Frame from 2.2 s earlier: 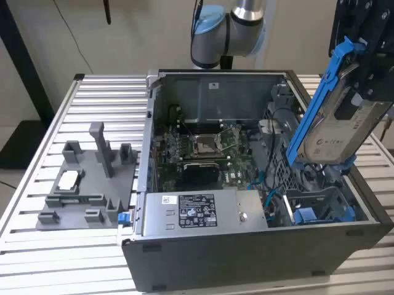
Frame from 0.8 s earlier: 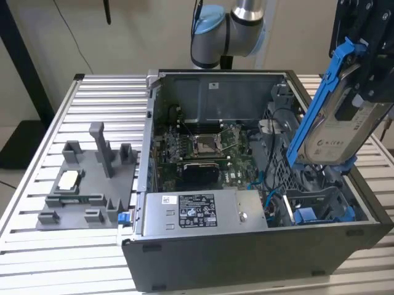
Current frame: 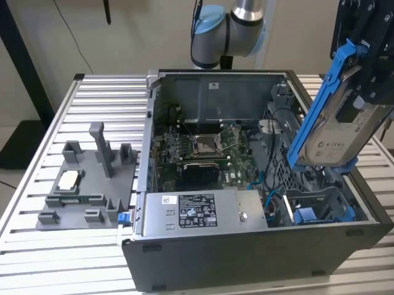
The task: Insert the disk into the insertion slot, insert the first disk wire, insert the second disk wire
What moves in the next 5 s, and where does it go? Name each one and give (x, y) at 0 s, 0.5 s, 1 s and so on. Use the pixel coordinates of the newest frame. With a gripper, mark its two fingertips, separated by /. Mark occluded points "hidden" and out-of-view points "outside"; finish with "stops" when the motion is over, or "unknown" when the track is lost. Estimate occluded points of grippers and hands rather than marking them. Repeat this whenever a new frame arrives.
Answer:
hard disk in blue caddy: (348, 113) (348, 113) (348, 115) (349, 120) (350, 124) (351, 129) (352, 133) (352, 133) (351, 135) (350, 138) (349, 141)
black Robotiq gripper: (344, 120)/(340, 112) (344, 121)/(340, 113) (345, 123)/(341, 115) (346, 128)/(342, 120) (347, 133)/(343, 125) (348, 137)/(344, 130) (349, 141)/(345, 133) (349, 141)/(345, 133) (348, 143)/(345, 135) (347, 146)/(344, 138) (346, 149)/(342, 141)

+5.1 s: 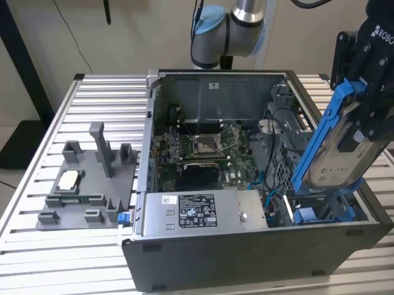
hard disk in blue caddy: (349, 142) (349, 142) (348, 142) (347, 143) (344, 146) (342, 151) (342, 151) (341, 153) (341, 155) (339, 158) (338, 161)
black Robotiq gripper: (345, 150)/(342, 142) (345, 150)/(341, 142) (344, 150)/(340, 142) (342, 151)/(339, 143) (340, 154)/(336, 146) (338, 158)/(334, 150) (338, 159)/(334, 151) (337, 160)/(334, 152) (337, 162)/(333, 154) (336, 165)/(332, 157) (335, 168)/(332, 160)

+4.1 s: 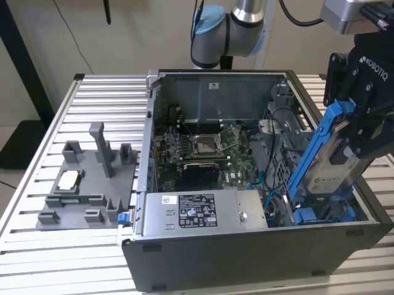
hard disk in blue caddy: (340, 155) (339, 159) (338, 162) (337, 165) (335, 168) (333, 171) (329, 177) (319, 194) (308, 210) (306, 213) (306, 213)
black Robotiq gripper: (337, 163)/(333, 155) (336, 166)/(332, 158) (335, 169)/(332, 161) (334, 171)/(331, 163) (332, 175)/(329, 167) (331, 178)/(327, 170) (329, 181)/(325, 172) (328, 186)/(320, 169) (328, 191)/(315, 166) (328, 189)/(315, 162) (329, 186)/(316, 159)

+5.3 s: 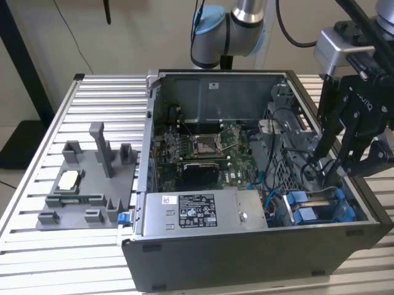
black Robotiq gripper: (329, 184)/(316, 157) (326, 178)/(313, 152) (322, 173)/(310, 147) (320, 169)/(309, 145) (320, 170)/(309, 146) (318, 166)/(312, 153) (316, 163)/(313, 158) (316, 163)/(314, 159) stops

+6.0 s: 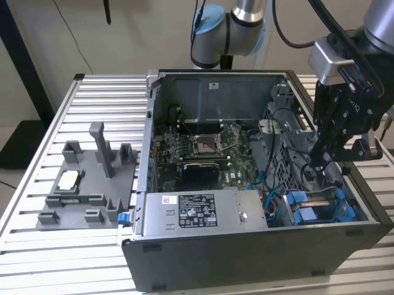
black disk cable: (301, 152) (303, 153) (305, 153) (306, 153) (308, 154) (309, 154) (310, 155) stops
black Robotiq gripper: (318, 166)/(316, 163) (320, 168)/(318, 165) (321, 170)/(320, 167) (323, 172)/(322, 169) (325, 174)/(323, 171) (326, 176)/(324, 173) (327, 179)/(325, 175) (328, 181)/(326, 178) stops

